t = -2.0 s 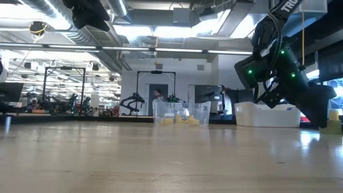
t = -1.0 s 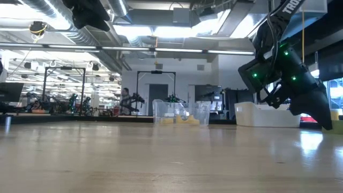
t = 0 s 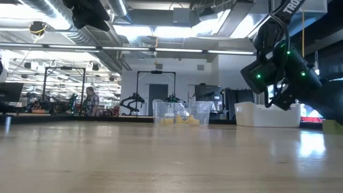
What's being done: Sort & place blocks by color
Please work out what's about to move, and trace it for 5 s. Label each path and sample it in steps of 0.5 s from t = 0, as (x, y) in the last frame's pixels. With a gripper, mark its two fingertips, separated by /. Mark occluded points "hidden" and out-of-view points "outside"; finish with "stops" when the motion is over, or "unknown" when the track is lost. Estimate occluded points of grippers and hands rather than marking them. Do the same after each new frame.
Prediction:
robot's right gripper: outside/(334, 121) (340, 135)/(328, 129) (337, 134)/(330, 130) (310, 131)/(308, 130) (295, 131)/(294, 129) (287, 107)/(287, 106) (304, 103)/(303, 101) outside/(340, 104) (338, 117)/(332, 113) (336, 120)/(332, 116) outside

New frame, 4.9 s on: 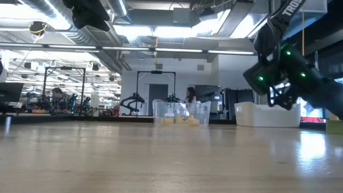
green block: (337, 127) (327, 127) (317, 126) (305, 123) (293, 120) (251, 96) (210, 72) (186, 55) (180, 46) (174, 38) (168, 31)
robot's left gripper: (109, 29)/(109, 20) (109, 29)/(109, 20) (109, 29)/(109, 20) (109, 29)/(109, 20) (109, 29)/(109, 20) (109, 29)/(109, 20) (120, 16)/(121, 5) (129, 19)/(134, 6) (152, 34)/(158, 22) (159, 21)/(163, 8) (159, 18)/(160, 7)
robot's right gripper: outside (337, 132)/(332, 128) (330, 135)/(325, 130) (329, 135)/(323, 132) (303, 127)/(300, 126) (245, 100)/(244, 102) (196, 74)/(198, 76) (184, 65)/(186, 64) (174, 54)/(176, 53) (165, 43)/(166, 43) (162, 40)/(164, 40)

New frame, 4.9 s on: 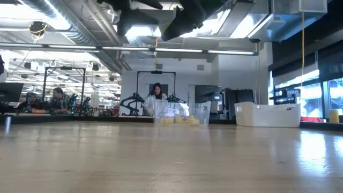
green block: (168, 31) (168, 31) (168, 31) (168, 31) (168, 31) (168, 30) (157, 28) (124, 21) hidden hidden hidden
robot's left gripper: (158, 20)/(162, 7) (156, 16)/(156, 14) (160, 25)/(160, 25) (163, 24)/(163, 25) (166, 28)/(165, 29) (167, 25)/(166, 25) (158, 32)/(158, 32) (114, 23)/(109, 17) outside outside outside
robot's right gripper: (162, 40)/(164, 40) (162, 40)/(164, 40) (162, 40)/(164, 40) (162, 39)/(164, 39) (162, 39)/(164, 39) (161, 38)/(164, 38) (168, 38)/(171, 38) (200, 37)/(200, 38) (206, 33)/(204, 38) (209, 27)/(207, 34) (212, 28)/(210, 34)

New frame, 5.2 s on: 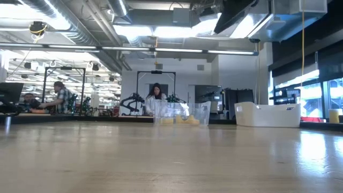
robot's right gripper: (218, 26)/(215, 33) outside/(279, 10) outside outside outside outside outside outside outside outside outside

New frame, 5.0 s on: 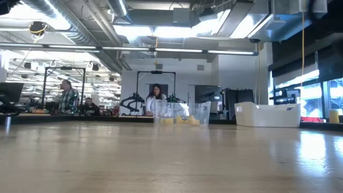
red cylinder block: hidden (341, 102) (287, 88) (264, 70) hidden hidden hidden hidden hidden hidden hidden
robot's left gripper: outside outside (46, 1)/outside (66, 14)/(55, 1) (75, 19)/(68, 7) (82, 23)/(78, 12) (85, 27)/(82, 16) (82, 26)/(78, 17) (72, 32)/(68, 26) (68, 32)/(68, 32) (62, 7)/(62, 7)
robot's right gripper: outside outside (280, 95)/(276, 89) (256, 73)/(256, 69) (255, 84)/(257, 80) (258, 109)/(259, 105) (261, 116)/(263, 111) (260, 96)/(262, 93) (239, 68)/(239, 68) (224, 15)/(224, 15) outside

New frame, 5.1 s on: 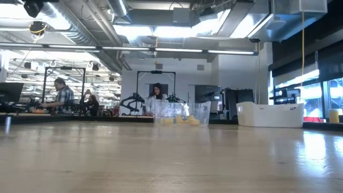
robot's left gripper: (60, 0)/(60, 0) outside outside outside outside (66, 5)/(66, 5) (69, 27)/(69, 27) (66, 32)/(66, 32) stops
robot's right gripper: outside outside (295, 4)/(295, 4) outside outside (294, 20)/(294, 20) (300, 20)/(300, 20) (301, 29)/(301, 29) stops

